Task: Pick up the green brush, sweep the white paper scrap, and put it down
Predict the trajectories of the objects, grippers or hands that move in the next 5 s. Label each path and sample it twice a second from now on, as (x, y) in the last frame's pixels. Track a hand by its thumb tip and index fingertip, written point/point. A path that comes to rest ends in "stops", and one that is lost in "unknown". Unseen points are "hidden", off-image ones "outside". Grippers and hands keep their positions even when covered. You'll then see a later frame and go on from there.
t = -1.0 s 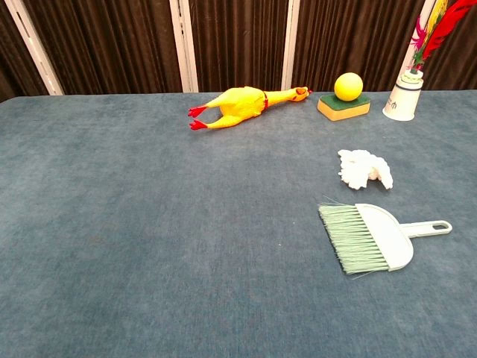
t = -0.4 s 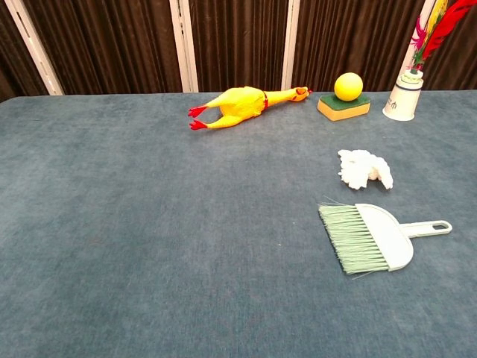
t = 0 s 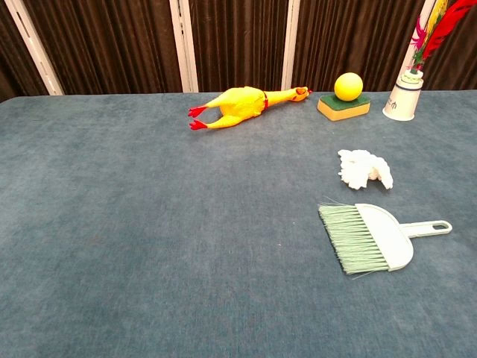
light green hand brush: (376, 236) (376, 236) (376, 236) (376, 236) (376, 236) (365, 230) (329, 200) (342, 164) (407, 128) (449, 98) (376, 132)
crumpled white paper scrap: (364, 169) (364, 169) (364, 169) (364, 169) (364, 169) (364, 169) (364, 169) (365, 169) (382, 162) (391, 168) (393, 167)
white and black robot hand: outside (473, 220)/(445, 184) (448, 234)/(431, 209) (432, 238)/(417, 214) (433, 242)/(423, 223) (426, 225)/(417, 210) (386, 185)/(379, 171) (395, 144)/(389, 132) (464, 104)/(458, 91) outside (429, 101)/(421, 88)

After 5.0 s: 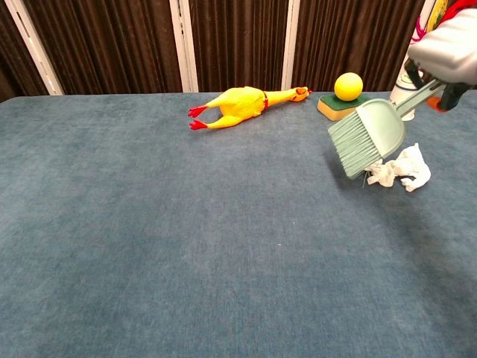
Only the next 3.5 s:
light green hand brush: (376, 132) (403, 137) (452, 124) (468, 107) (424, 134) (392, 214) (408, 239) (409, 238)
crumpled white paper scrap: (393, 167) (398, 166) (403, 165) stops
white and black robot hand: (429, 101)/(421, 88) (457, 109)/(450, 97) outside outside (476, 118)/(473, 104) (460, 194)/(452, 180) (476, 201)/(441, 153) outside

